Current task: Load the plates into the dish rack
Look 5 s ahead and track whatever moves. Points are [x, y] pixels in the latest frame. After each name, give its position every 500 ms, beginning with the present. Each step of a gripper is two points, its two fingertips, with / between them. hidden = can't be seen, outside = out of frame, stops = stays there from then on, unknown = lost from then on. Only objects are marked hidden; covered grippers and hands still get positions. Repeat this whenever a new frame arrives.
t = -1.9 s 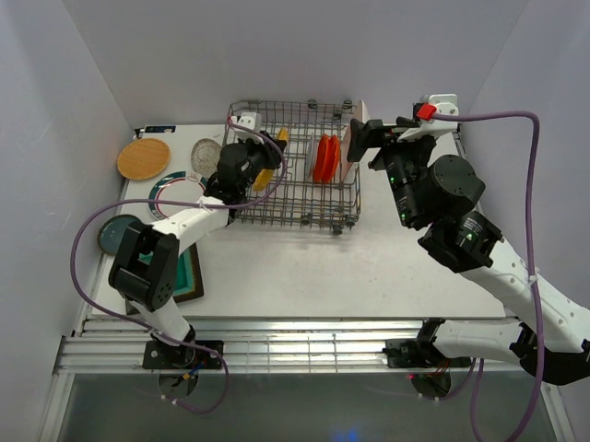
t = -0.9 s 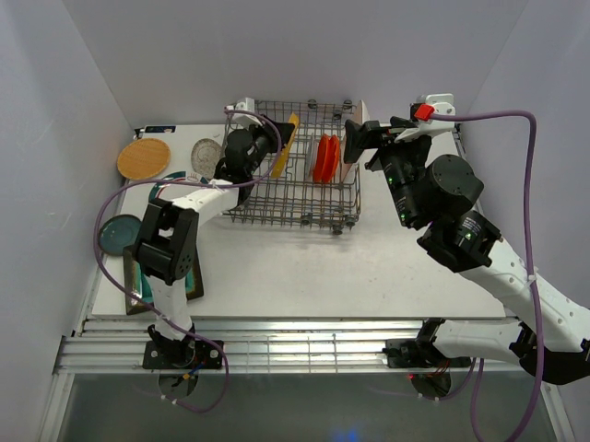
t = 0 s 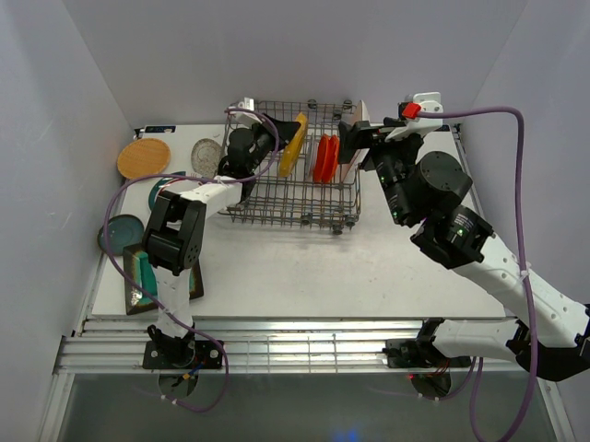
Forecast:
yellow dotted plate: [293, 145] [299, 144] [301, 153] stops
robot's left gripper: [296, 123]/[298, 122] [302, 122]/[304, 121] [303, 131]/[304, 130] [298, 132]/[299, 131] [296, 132]/[297, 131] [302, 126]/[304, 124] [299, 125]/[313, 119] [299, 126]/[316, 120] [310, 127]/[330, 122] [306, 128]/[328, 123] [297, 130]/[320, 125]

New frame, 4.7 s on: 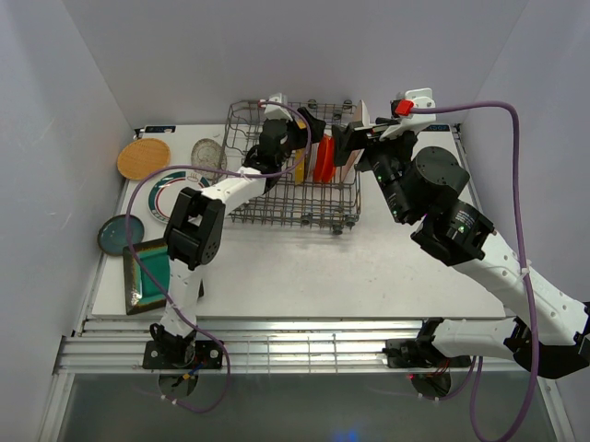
robot's left gripper: [301, 129]/[324, 124] [290, 128]/[313, 122] [257, 129]/[279, 120] [227, 141]/[247, 125] [191, 165]/[211, 143] [175, 190]/[192, 164] [165, 203]/[179, 176] [161, 206]/[173, 179] [188, 225]/[193, 196] [193, 230]/[190, 203] [202, 230]/[199, 208]
robot's right gripper: [334, 124]/[375, 118] [334, 124]/[375, 117] [334, 124]/[375, 117] [332, 124]/[373, 117] [330, 126]/[371, 118] [291, 139]/[328, 127] [288, 202]/[318, 186] [296, 231]/[322, 215] [298, 225]/[325, 209] stops

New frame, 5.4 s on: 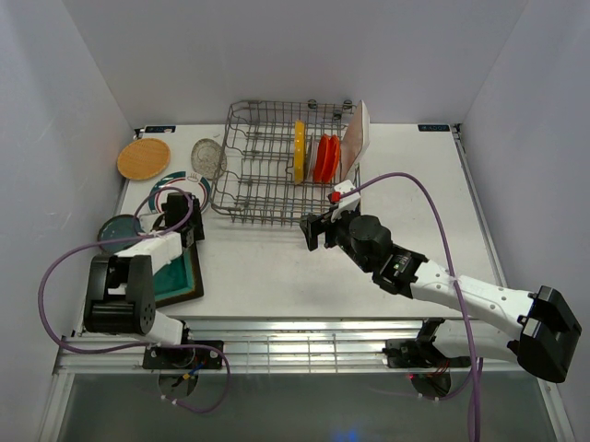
white plate with green and red rim: [180, 197] [180, 196] [179, 196] [183, 192] [188, 187] [183, 186] [170, 176] [169, 161] [183, 154] [210, 158] [223, 161]
robot's left gripper: [199, 225]/[196, 204] [199, 223]/[197, 204] [197, 218]/[195, 205] [195, 214]/[195, 211] [195, 211]/[195, 208] [186, 202]/[185, 200] [174, 194]/[173, 192] [169, 182]/[169, 180] [178, 178]/[178, 175] [211, 189]/[211, 187] [212, 190]/[213, 188]
robot's right gripper: [301, 223]/[328, 208] [301, 222]/[329, 209] [302, 222]/[330, 209] [302, 222]/[329, 209] [301, 222]/[329, 209] [301, 224]/[329, 210] [301, 224]/[329, 210] [301, 225]/[328, 211] [301, 225]/[328, 212] [298, 227]/[325, 213] [278, 199]/[306, 193]

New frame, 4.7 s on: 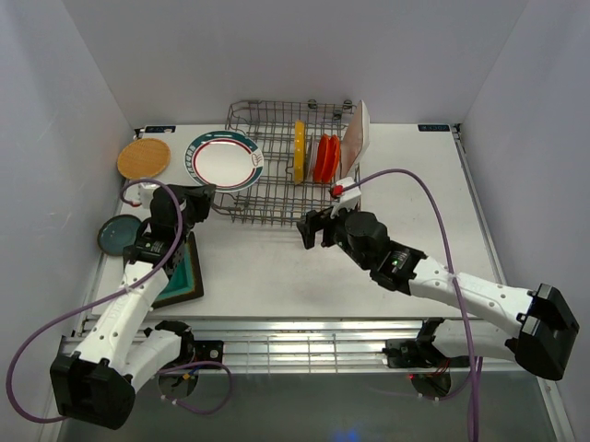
white plate with green and red rim: [224, 161] [222, 161] [229, 164] [228, 167] [230, 167] [238, 166] [243, 165] [256, 156] [286, 140] [312, 131] [315, 136]
robot's left gripper: [212, 188]/[213, 186] [210, 190]/[210, 188] [214, 192]/[214, 190] [214, 195]/[214, 193] [216, 195]/[216, 193] [223, 193]/[223, 191] [226, 193]/[226, 191] [230, 192]/[234, 175] [231, 181]/[243, 170] [232, 163]/[252, 163] [251, 159]/[279, 173]
robot's right gripper: [297, 223]/[325, 211] [275, 184]/[299, 189] [258, 188]/[278, 201] [259, 172]/[275, 185] [256, 162]/[271, 174] [263, 162]/[269, 166] [270, 167]/[271, 167] [283, 159]/[284, 159] [312, 139]/[313, 139] [342, 134]/[343, 134] [345, 136]/[346, 137]

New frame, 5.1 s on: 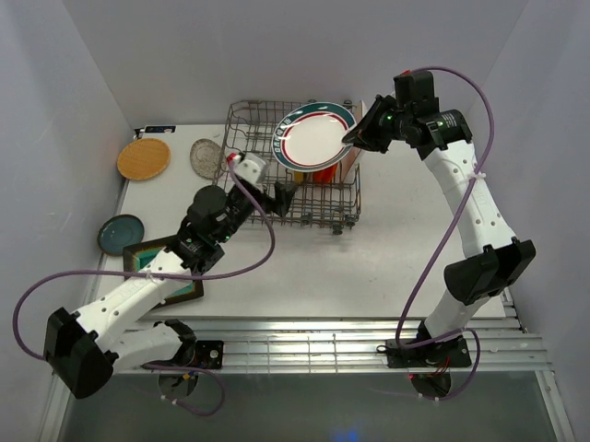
white plate with green and red rim: [314, 137] [310, 144] [305, 146] [300, 148] [290, 152] [286, 159] [287, 163] [289, 166] [283, 170] [272, 167] [256, 142]
robot's left gripper: [268, 163]/[297, 182] [275, 158]/[303, 180] [271, 164]/[297, 188] [287, 175]/[306, 201] [289, 175]/[307, 197] [288, 174]/[303, 190] [296, 184]/[300, 188] [300, 190]/[301, 191] [297, 191]/[297, 192] [286, 184]/[287, 185] [265, 158]/[266, 158]
robot's right gripper: [344, 139]/[345, 140] [340, 144]/[340, 145] [337, 145]/[338, 146] [329, 148]/[330, 149] [319, 149]/[320, 149] [313, 158]/[314, 158] [315, 158]/[316, 158] [315, 159]/[316, 160] [301, 150]/[317, 156] [310, 153]/[337, 161] [352, 195]/[379, 196]

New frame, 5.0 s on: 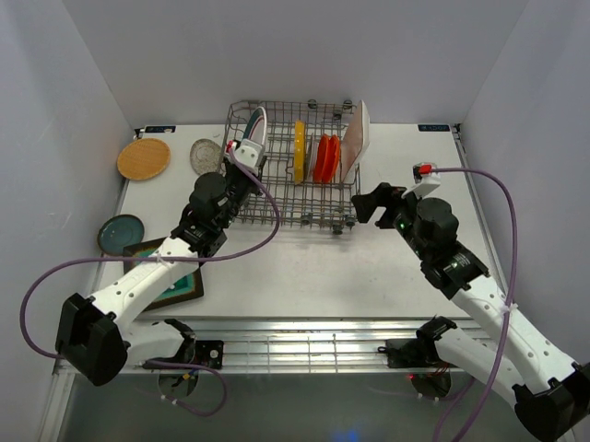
white plate with green and red rim: [254, 140] [264, 127] [258, 133] [257, 138] [266, 145] [269, 151] [274, 152] [278, 153] [284, 151] [288, 151] [290, 149]
robot's left gripper: [265, 155]/[266, 156] [275, 135]/[276, 135] [257, 124]/[257, 124] [251, 135]/[252, 135] [256, 138]/[257, 138] [259, 145]/[259, 145] [263, 146]/[264, 146] [273, 149]/[274, 149] [284, 146]/[284, 146] [285, 148]/[292, 148] [277, 148]/[294, 149]
robot's right gripper: [353, 196]/[380, 197] [354, 204]/[380, 203] [354, 201]/[381, 200] [354, 200]/[380, 200] [352, 202]/[379, 201] [351, 202]/[378, 201] [351, 203]/[377, 202] [350, 203]/[376, 202] [348, 205]/[374, 203] stops

